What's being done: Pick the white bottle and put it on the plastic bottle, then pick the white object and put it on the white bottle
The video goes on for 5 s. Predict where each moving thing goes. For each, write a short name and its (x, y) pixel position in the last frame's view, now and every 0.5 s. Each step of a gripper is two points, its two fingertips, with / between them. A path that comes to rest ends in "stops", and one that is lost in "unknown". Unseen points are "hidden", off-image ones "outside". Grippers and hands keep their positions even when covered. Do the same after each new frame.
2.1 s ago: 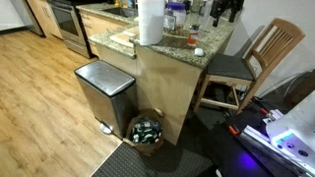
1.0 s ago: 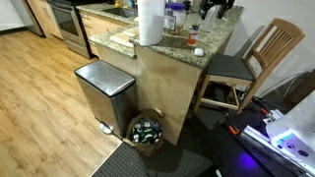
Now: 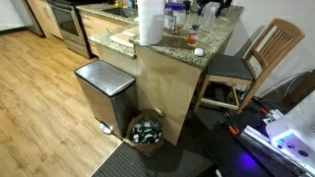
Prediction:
white bottle with orange label: (193, 36) (193, 36) (193, 36) (193, 36) (193, 36) (193, 36) (193, 36) (193, 36) (190, 31) (182, 16) (180, 11)
gripper: (215, 15)/(199, 14) (215, 15)/(199, 13) (213, 15)/(197, 11) (209, 22)/(195, 18) (201, 32)/(188, 28) (202, 30)/(188, 26) (203, 30)/(189, 26) (197, 33)/(190, 31) (195, 30)/(188, 28) (187, 7)/(178, 5) outside

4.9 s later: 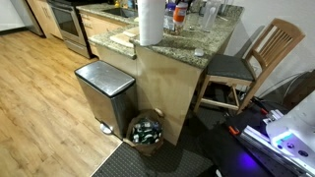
white bottle with orange label: (180, 11) hidden hidden hidden hidden hidden hidden hidden hidden hidden (177, 0)
gripper: (186, 5)/(177, 3) outside outside outside outside outside outside outside outside outside outside

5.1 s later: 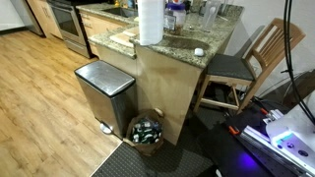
gripper: outside outside outside outside outside outside outside (243, 2)/outside (244, 22)/(221, 22) (234, 34)/(214, 33) (227, 44)/(209, 41)

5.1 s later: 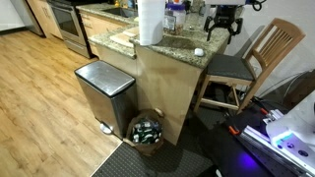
gripper: (227, 44)/(209, 41) (222, 39)/(204, 35) (221, 40)/(203, 35) (218, 37)/(201, 32) (222, 35)/(204, 32) (232, 15)/(211, 13) (232, 19)/(209, 18) (234, 21)/(209, 20) (227, 37)/(207, 36) (217, 51)/(198, 50) (215, 52)/(197, 50)

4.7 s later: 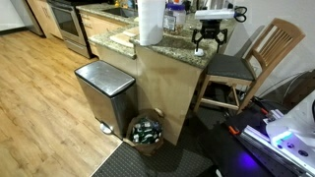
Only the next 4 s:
gripper: (216, 53)/(197, 51) (211, 48)/(194, 46) (208, 48)/(191, 45) (207, 48)/(191, 45) (209, 51)/(192, 48) (212, 54)/(194, 51) (212, 51)/(194, 49) (210, 50)/(193, 48) (212, 53)/(195, 50)

